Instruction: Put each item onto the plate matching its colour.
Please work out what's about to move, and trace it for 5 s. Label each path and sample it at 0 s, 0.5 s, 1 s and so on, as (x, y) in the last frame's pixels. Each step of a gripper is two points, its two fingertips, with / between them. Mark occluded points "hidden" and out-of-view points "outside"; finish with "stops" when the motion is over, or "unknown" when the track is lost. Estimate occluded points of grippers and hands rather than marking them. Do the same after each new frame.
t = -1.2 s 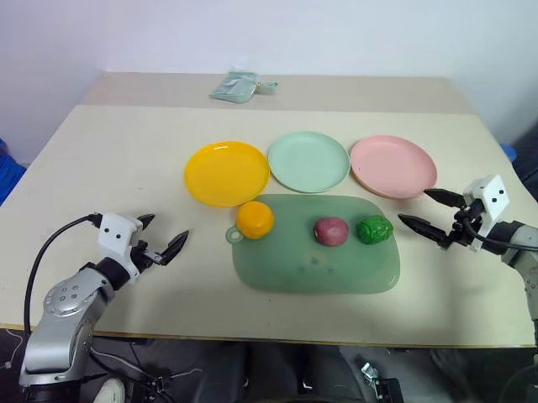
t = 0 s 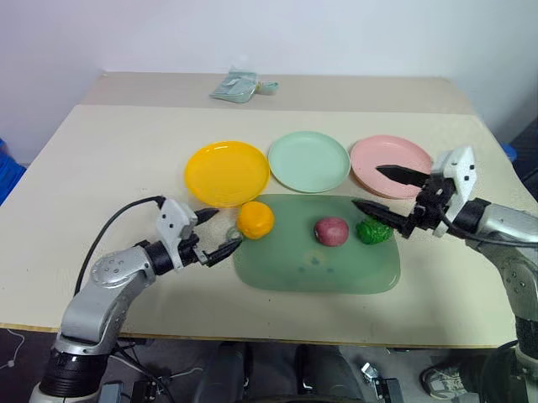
orange fruit: (255, 220) (255, 220) (256, 219) (239, 193) (218, 171) (214, 179) stops
reddish purple round fruit: (331, 231) (331, 231) (331, 231) (331, 231) (331, 231) (331, 231) (331, 231) (332, 230) (379, 169) (397, 172) (395, 174)
left gripper: (219, 210)/(243, 238) (240, 201)/(263, 230) (248, 202)/(270, 230) (229, 181)/(253, 199) (205, 158)/(235, 166) (203, 161)/(236, 174) (225, 186)/(252, 211) (254, 219)/(274, 252) (258, 223)/(279, 257) stops
right gripper: (351, 201)/(376, 168) (328, 231)/(348, 196) (332, 242)/(351, 207) (333, 242)/(351, 206) (327, 239)/(345, 203) (324, 237)/(343, 202) (321, 240)/(340, 207) (323, 241)/(339, 215) (365, 175)/(385, 158) (378, 159)/(412, 140) (365, 209)/(391, 188)

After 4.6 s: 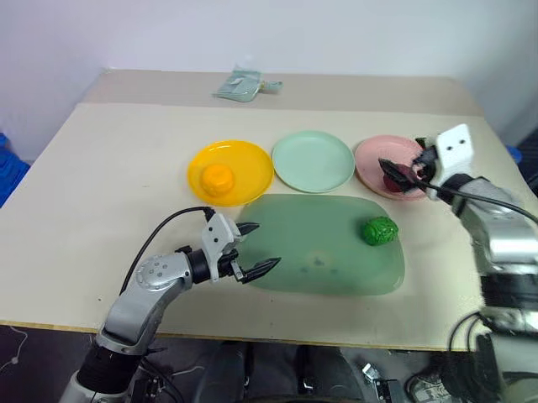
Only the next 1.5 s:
bumpy green vegetable: (374, 229) (375, 229) (367, 196) (303, 170)
left gripper: (260, 225)/(282, 258) (261, 224)/(281, 258) (250, 217)/(271, 250) (216, 200)/(245, 224)
right gripper: (378, 159)/(415, 139) (361, 221)/(384, 200) (352, 203)/(372, 184) (297, 174)/(322, 149)

